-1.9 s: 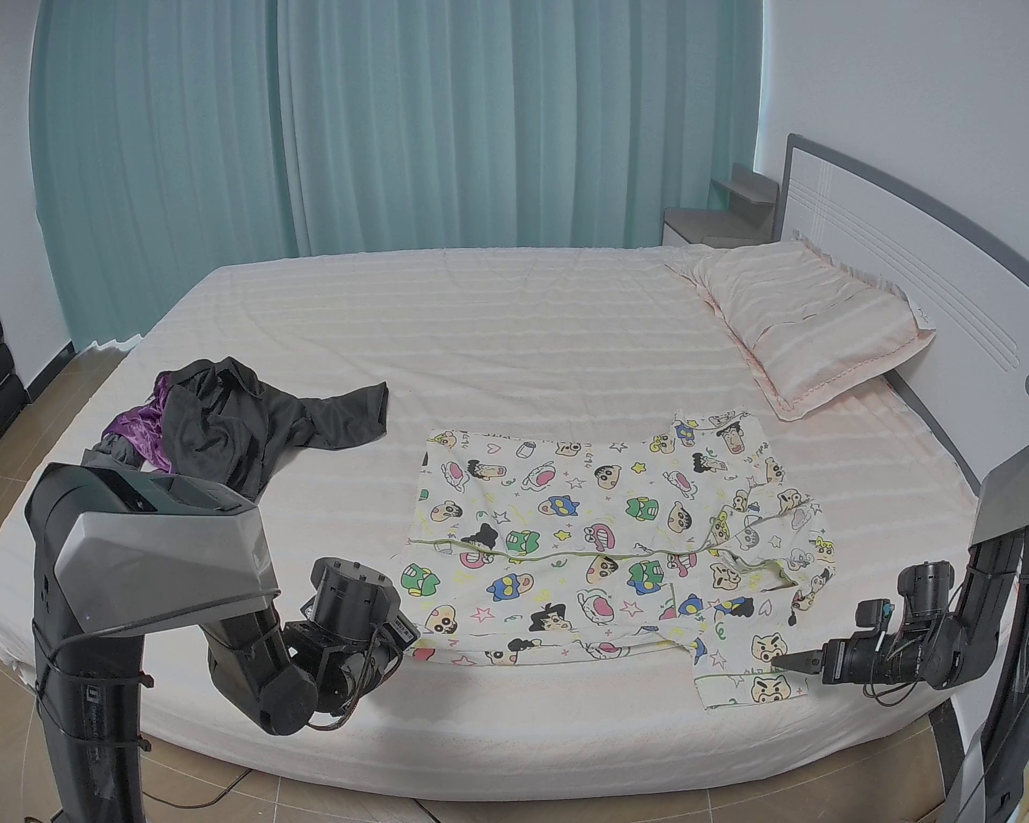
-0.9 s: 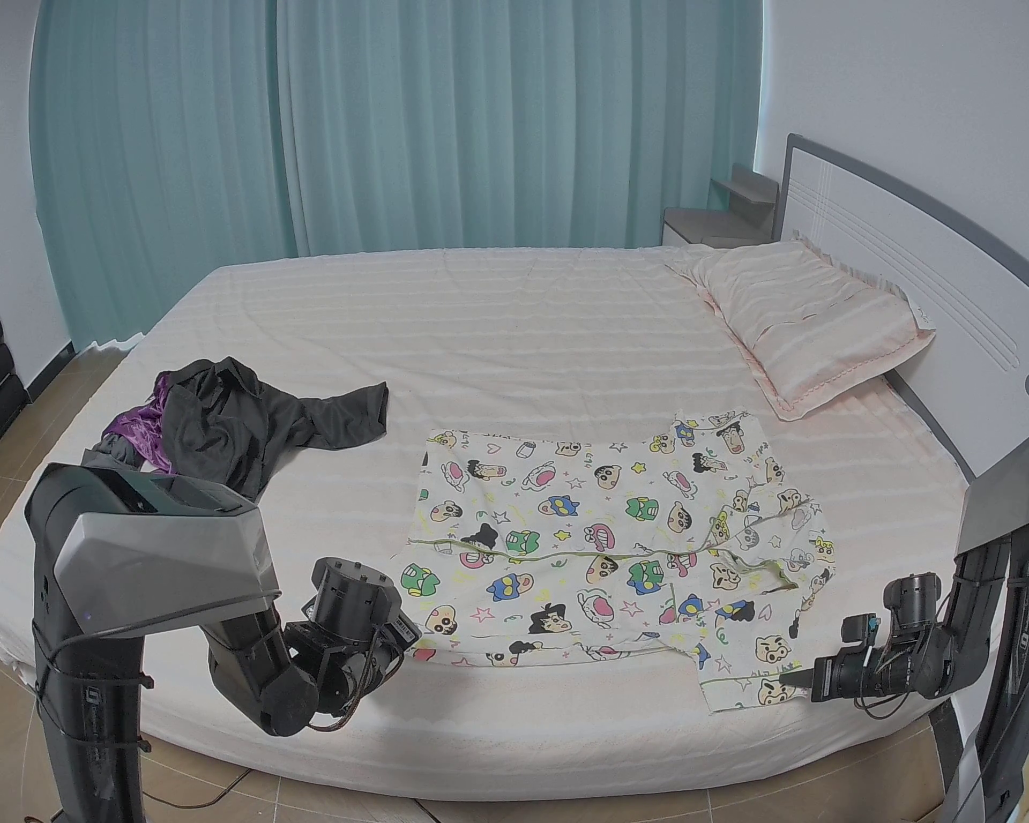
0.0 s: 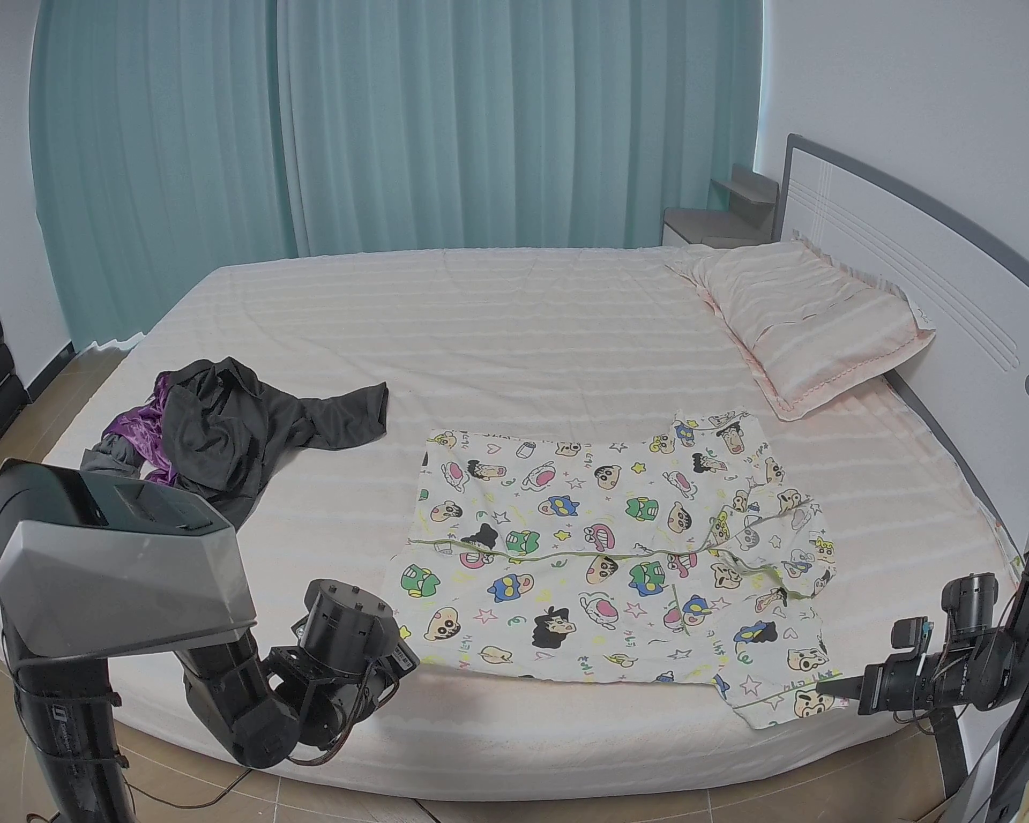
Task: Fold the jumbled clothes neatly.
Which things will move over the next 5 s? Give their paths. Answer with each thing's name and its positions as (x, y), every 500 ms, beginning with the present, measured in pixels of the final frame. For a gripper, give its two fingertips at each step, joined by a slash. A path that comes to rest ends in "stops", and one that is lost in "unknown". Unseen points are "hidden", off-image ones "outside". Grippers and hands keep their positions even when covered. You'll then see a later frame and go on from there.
robot's left gripper: (386, 650)/(388, 648) (377, 673)/(379, 671) (374, 688)/(399, 676) (356, 672)/(421, 658) (376, 664)/(442, 653) (394, 664)/(427, 659) (393, 673)/(397, 673) (374, 688)/(378, 687) (349, 695)/(410, 688) (371, 685)/(442, 677) (405, 681)/(421, 678)
robot's right gripper: (819, 687)/(821, 686) (830, 709)/(832, 708) (836, 710)/(837, 709) (835, 708)/(837, 708) (834, 708)/(836, 707) (834, 708)/(836, 707) (836, 712)/(837, 712) (838, 727)/(840, 726) stops

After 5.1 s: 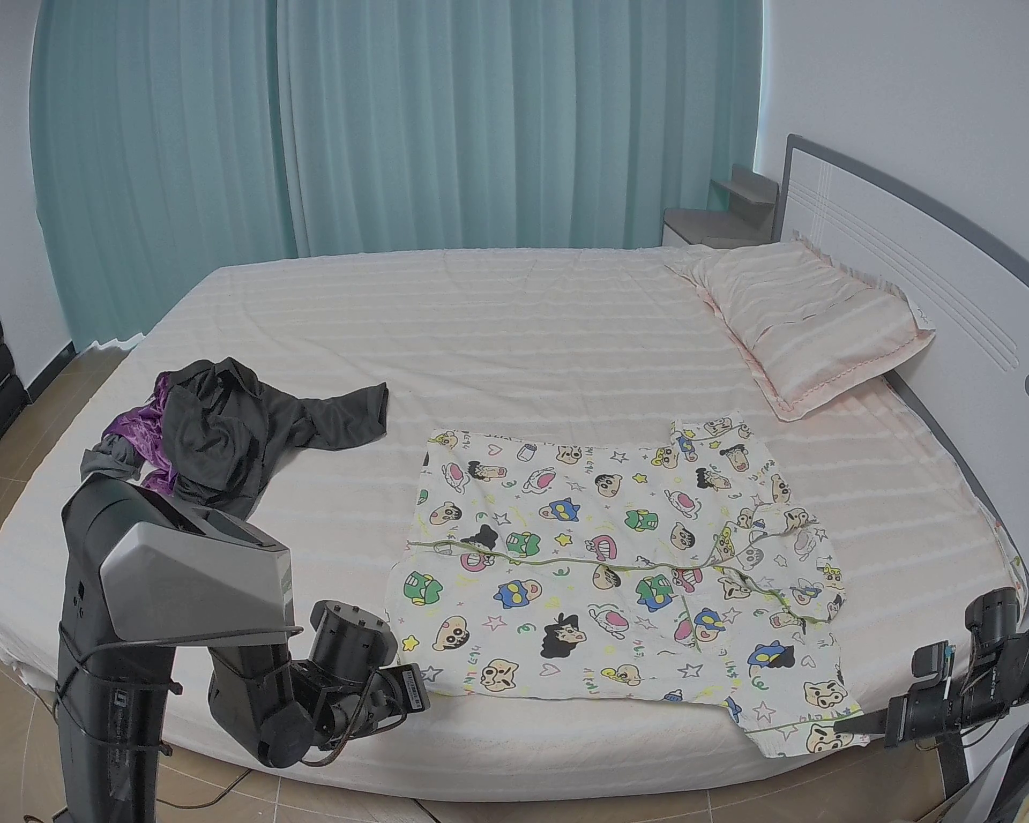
white cartoon-print pajama shirt: (617, 577) (616, 582) (617, 580) (617, 578) (621, 563) (622, 553) stops
robot's left gripper: (406, 680)/(410, 679) (387, 683)/(391, 682) (378, 697)/(381, 697) (382, 661)/(386, 660) (393, 602)/(396, 600) (404, 569)/(407, 567) (414, 560)/(416, 557) (420, 556)/(422, 553) (391, 583)/(439, 533) (349, 599)/(392, 537) (363, 639)/(401, 564)
robot's right gripper: (836, 726)/(838, 726) (838, 731)/(840, 730) (838, 749)/(839, 748) (840, 688)/(841, 688) (835, 628)/(836, 628) (820, 582)/(821, 583) (811, 570)/(812, 571) (807, 563)/(809, 564) (801, 542)/(830, 572) (815, 523)/(840, 581) (782, 520)/(808, 582)

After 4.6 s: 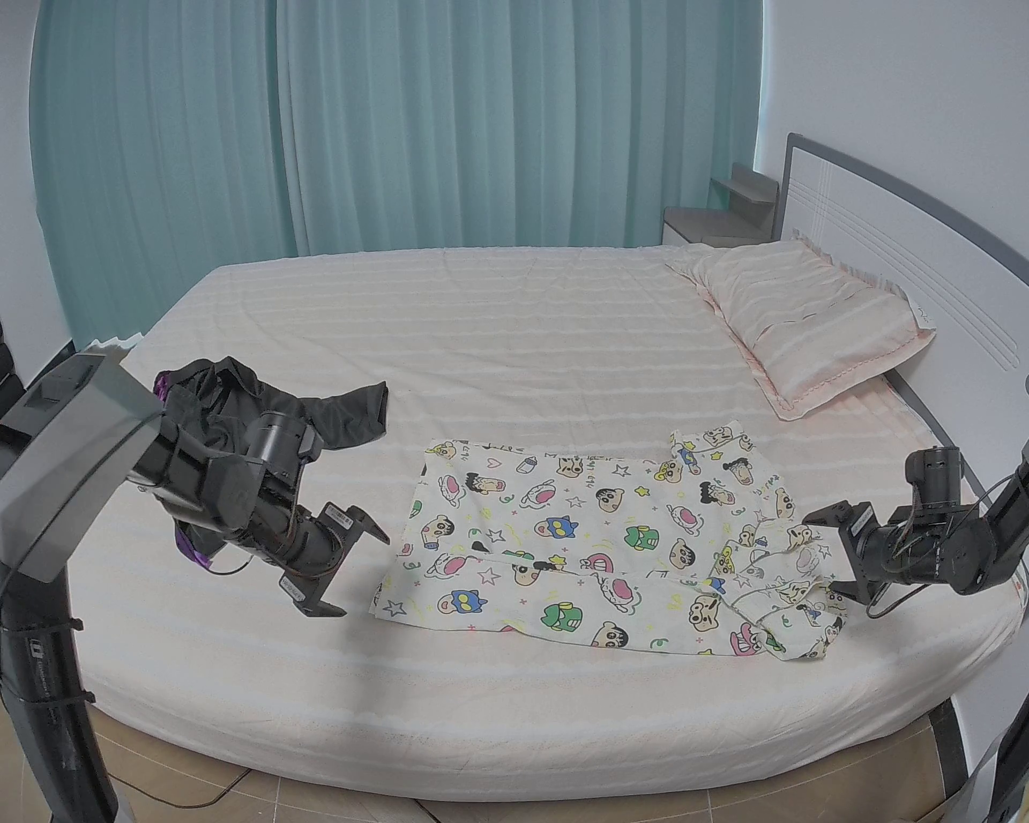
robot's left gripper: (345, 608)/(385, 543) (366, 643)/(405, 567) (374, 647)/(413, 573) stops
robot's right gripper: (806, 523)/(831, 584) (782, 524)/(806, 584) (785, 549)/(811, 605) (786, 567)/(804, 597) (801, 582)/(803, 584) (804, 568)/(812, 579) (783, 536)/(816, 593) (760, 554)/(791, 612) (756, 556)/(785, 612) (773, 573)/(786, 599) (783, 586)/(784, 589)

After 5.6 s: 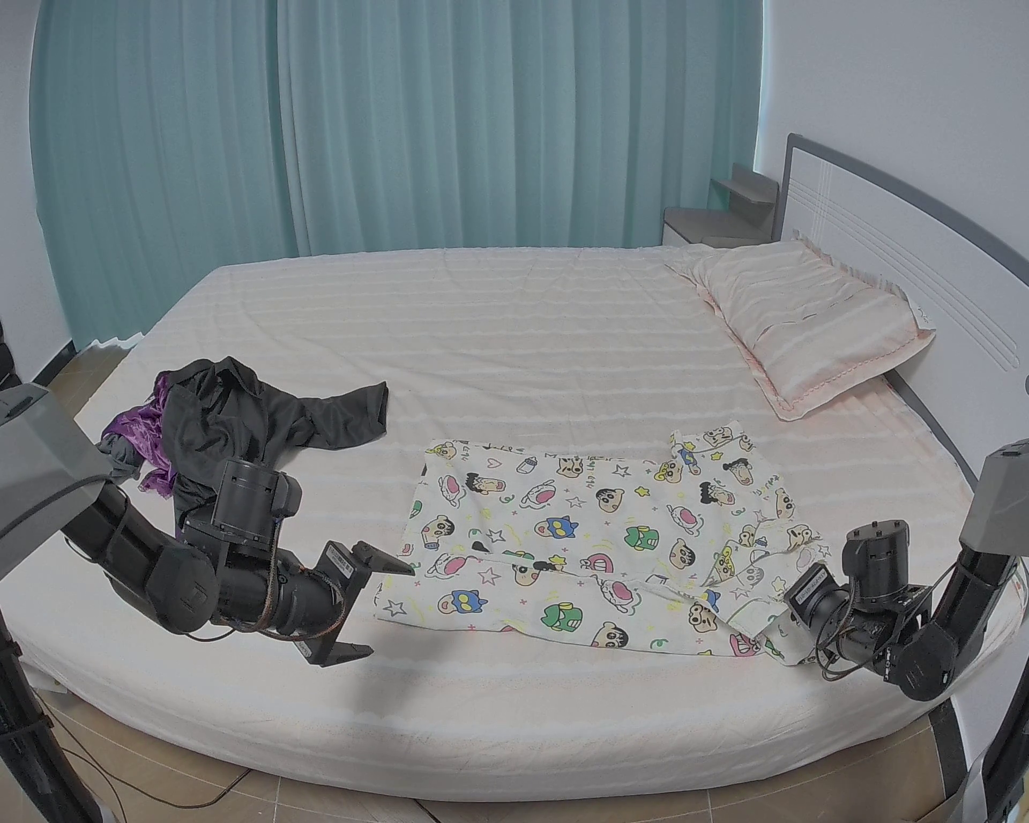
robot's right gripper: (790, 597)/(792, 600) (790, 612)/(792, 614) (766, 620)/(808, 669) (708, 599)/(754, 643) (692, 581)/(739, 621) (705, 553)/(750, 597) (774, 562)/(816, 587) (779, 589)/(816, 606) (784, 604)/(800, 612) (809, 587)/(810, 588) (803, 570)/(830, 587)

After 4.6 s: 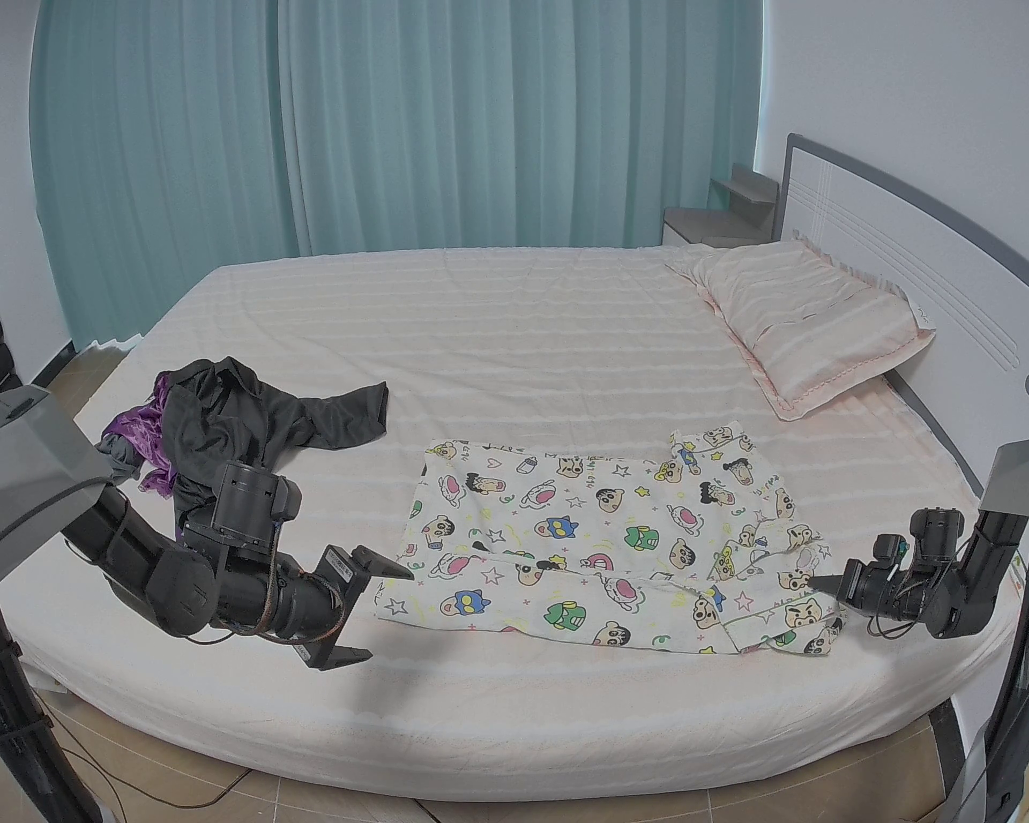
white cartoon-print pajama shirt: (621, 550) (621, 551) (623, 566) (627, 584) (639, 591) (650, 592) stops
robot's left gripper: (371, 651)/(410, 578) (371, 651)/(410, 578) (370, 650)/(409, 575) (371, 650)/(409, 575) (370, 650)/(409, 575) (361, 636)/(421, 590) (394, 629)/(462, 616) (406, 638)/(474, 629) (400, 635)/(467, 626) (423, 635)/(439, 633) (405, 663)/(409, 662)
robot's right gripper: (811, 582)/(812, 583) (807, 565)/(839, 585) (822, 547)/(854, 589) (801, 562)/(833, 607) (799, 560)/(830, 605) (791, 566)/(823, 609) (787, 568)/(820, 611) (785, 570)/(818, 613) stops

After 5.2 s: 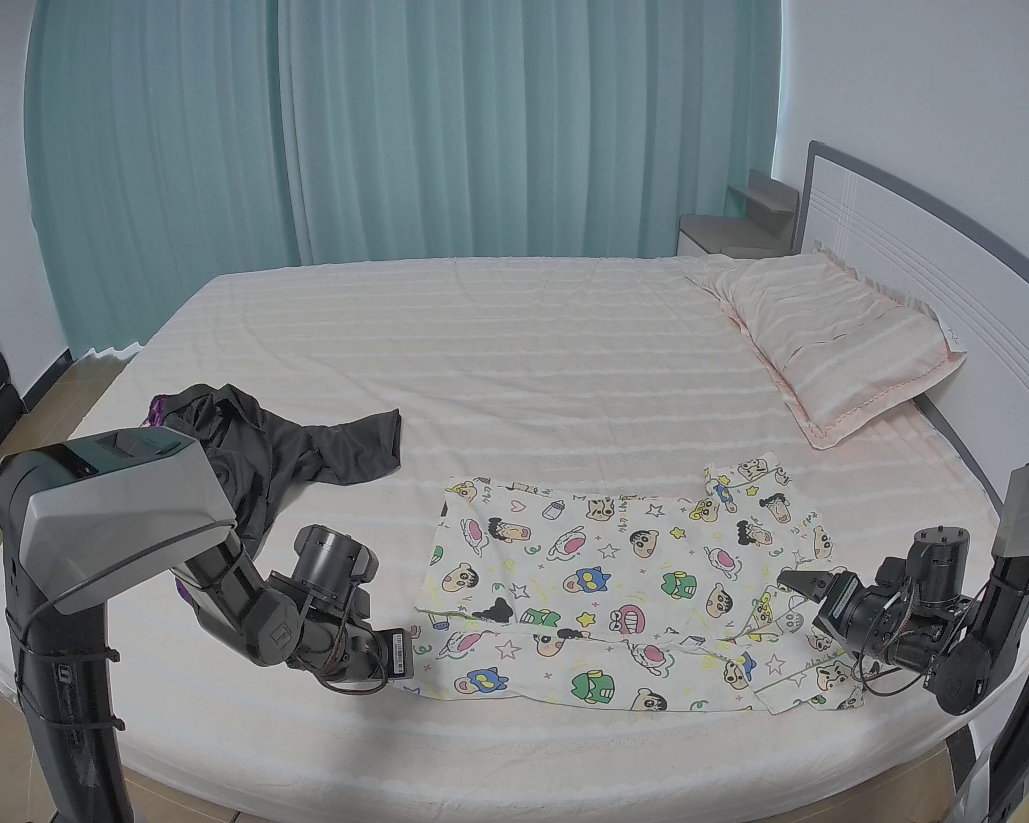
robot's left gripper: (402, 667)/(405, 667) (365, 645)/(436, 634) (402, 607)/(469, 587) (415, 617)/(481, 598) (441, 613)/(451, 610) (424, 611)/(427, 610) (408, 605)/(411, 604) (408, 609)/(418, 605) (405, 609)/(464, 589) (426, 610)/(484, 595) (422, 621)/(482, 612)
robot's right gripper: (782, 577)/(816, 619) (787, 566)/(824, 605) (801, 558)/(842, 589) (813, 576)/(855, 606) (831, 586)/(871, 614) (838, 614)/(877, 635) (831, 624)/(869, 637) (816, 631)/(849, 643) stops

